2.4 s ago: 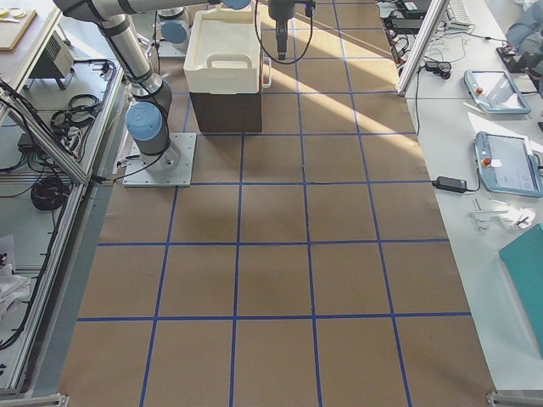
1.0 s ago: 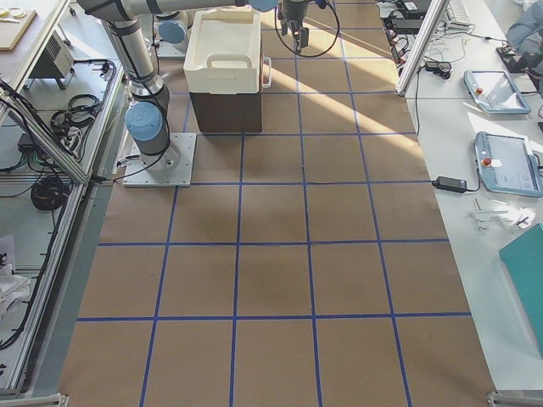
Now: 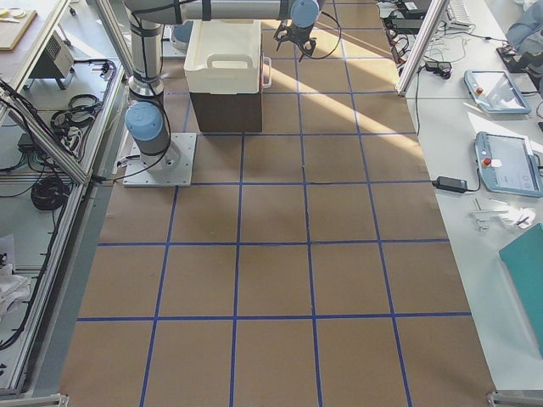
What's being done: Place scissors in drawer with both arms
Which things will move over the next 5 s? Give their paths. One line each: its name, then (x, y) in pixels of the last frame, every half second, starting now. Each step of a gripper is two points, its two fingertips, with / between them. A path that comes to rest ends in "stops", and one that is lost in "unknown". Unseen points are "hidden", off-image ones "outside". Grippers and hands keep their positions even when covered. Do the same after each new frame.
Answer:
wooden drawer with white handle: (242, 77) (242, 77) (242, 77) (242, 77) (242, 77) (242, 77) (243, 77) (244, 77) (254, 77) (264, 76) (278, 77)
robot's left gripper: outside outside outside outside (286, 1)/(271, 1) (288, 10)/(273, 10) (288, 15)/(274, 14) (287, 17)/(275, 16) (286, 18)/(276, 17) (286, 18)/(280, 17) (291, 12)/(285, 12)
robot's right gripper: (277, 52)/(298, 61) (274, 62)/(294, 69) (271, 70)/(290, 75) (269, 72)/(287, 78) (267, 70)/(286, 76) (264, 72)/(283, 78) (264, 74)/(282, 80) (268, 77)/(280, 81) (275, 76)/(287, 79) (291, 74)/(304, 76) (303, 77)/(316, 78)

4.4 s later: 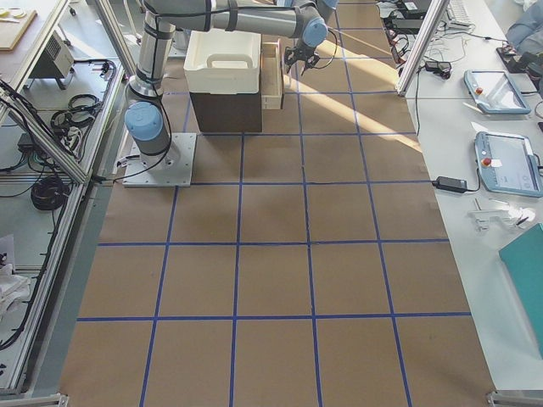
wooden drawer with white handle: (262, 76) (277, 77) (282, 78) stops
orange-handled scissors: hidden hidden hidden hidden hidden hidden hidden hidden (285, 44) (283, 52) (281, 61)
robot's left gripper: (285, 18)/(280, 18) (290, 14)/(285, 13) (298, 0)/outside outside (306, 5)/(299, 5) (306, 13)/(299, 13) (302, 26)/(295, 26) (297, 35)/(289, 35) (289, 47)/(282, 46) (285, 53)/(277, 53) (285, 59)/(278, 58)
robot's right gripper: (289, 73)/(302, 76) (303, 77)/(315, 78) (308, 78)/(321, 79) (312, 80)/(325, 81) (310, 75)/(330, 76) (310, 61)/(332, 62) (289, 51)/(313, 59) (272, 43)/(287, 58) (265, 39)/(268, 56) (265, 38)/(266, 56) (270, 34)/(271, 52)

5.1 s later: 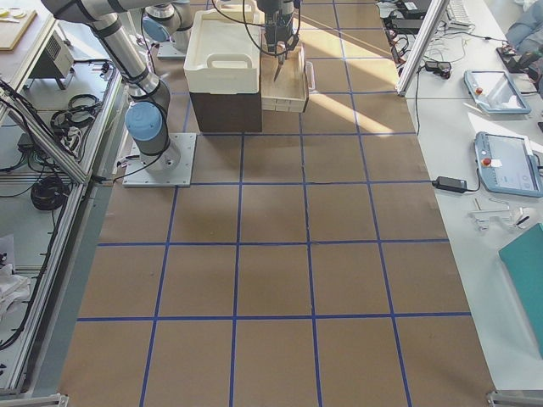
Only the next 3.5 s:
robot's left gripper: (285, 59)/(277, 58) (290, 53)/(276, 53) (299, 33)/(285, 36) (305, 11)/(295, 17) outside/(295, 3) outside outside outside

